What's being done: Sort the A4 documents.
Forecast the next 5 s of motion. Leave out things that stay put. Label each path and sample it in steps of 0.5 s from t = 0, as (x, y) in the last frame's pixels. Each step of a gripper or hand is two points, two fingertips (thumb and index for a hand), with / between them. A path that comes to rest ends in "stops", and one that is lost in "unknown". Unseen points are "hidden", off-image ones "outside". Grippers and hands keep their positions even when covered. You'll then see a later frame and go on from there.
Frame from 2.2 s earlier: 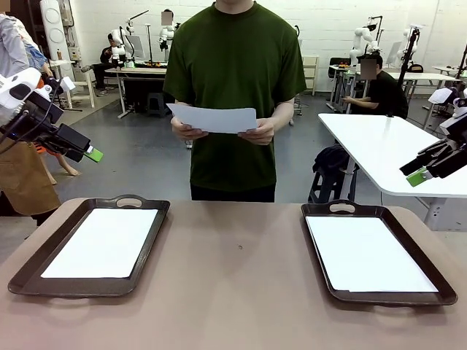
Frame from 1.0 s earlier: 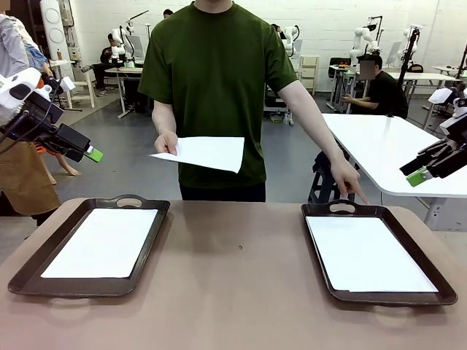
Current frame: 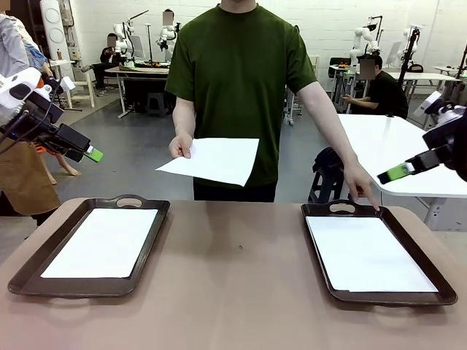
white A4 sheet: (216, 158) (214, 158) (212, 159) (216, 161) (219, 163) (220, 165) (221, 166) (221, 168) (222, 172) (224, 177) (233, 183)
hand on the left: (189, 157)/(182, 159) (186, 157)/(180, 159) (185, 158)/(178, 160) (187, 160)/(180, 162) (189, 162)/(182, 163) (190, 163)/(183, 164) (191, 164)/(183, 166) (191, 165)/(184, 167) (192, 164)/(185, 167) (196, 170)/(191, 175) (198, 186)/(193, 192)
robot's right gripper: (382, 181)/(391, 177) (346, 195)/(347, 176) (300, 197)/(300, 173) (276, 184)/(273, 158) (256, 178)/(253, 151) (251, 177)/(248, 149) (244, 177)/(242, 159) (241, 173)/(240, 169) stops

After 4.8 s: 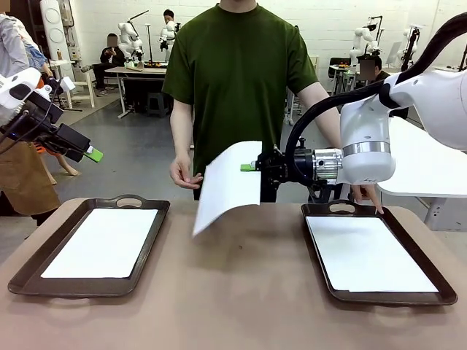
white A4 sheet: (228, 182) (239, 186) (238, 186) (247, 187) (290, 192) (317, 208) (345, 223) (359, 235) (366, 244) (373, 255) (367, 248)
hand on the left: (202, 178)/(198, 187) (191, 198)/(185, 199) stops
hand on the right: (366, 198)/(383, 214) (367, 198)/(384, 214) (365, 199)/(382, 216) (366, 198)/(383, 215) (367, 198)/(384, 214) (367, 196)/(384, 210) (366, 193)/(384, 206) stops
robot's right gripper: (241, 170)/(241, 169) (242, 172)/(242, 171) (242, 172)/(242, 171) (242, 172)/(242, 171) (293, 179)/(293, 178) (310, 194)/(310, 194) (355, 207)/(355, 207) (369, 219)/(369, 219) (379, 231)/(379, 231) (384, 242)/(384, 242) (382, 235)/(380, 234)

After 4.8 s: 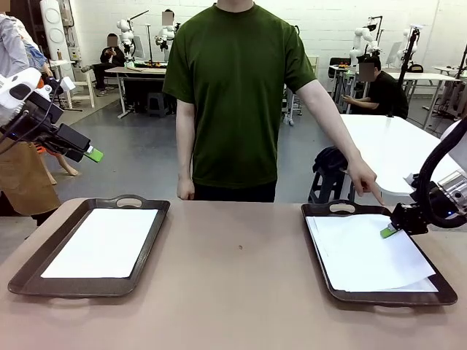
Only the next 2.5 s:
hand on the right: (367, 191)/(384, 205) (369, 189)/(386, 202) (371, 188)/(384, 203) (304, 193)/(311, 201) (275, 196)/(279, 201) (273, 197)/(277, 201)
robot's right gripper: (382, 238)/(382, 238) (383, 237)/(376, 230) (399, 238)/(384, 229) (411, 237)/(391, 229) stops

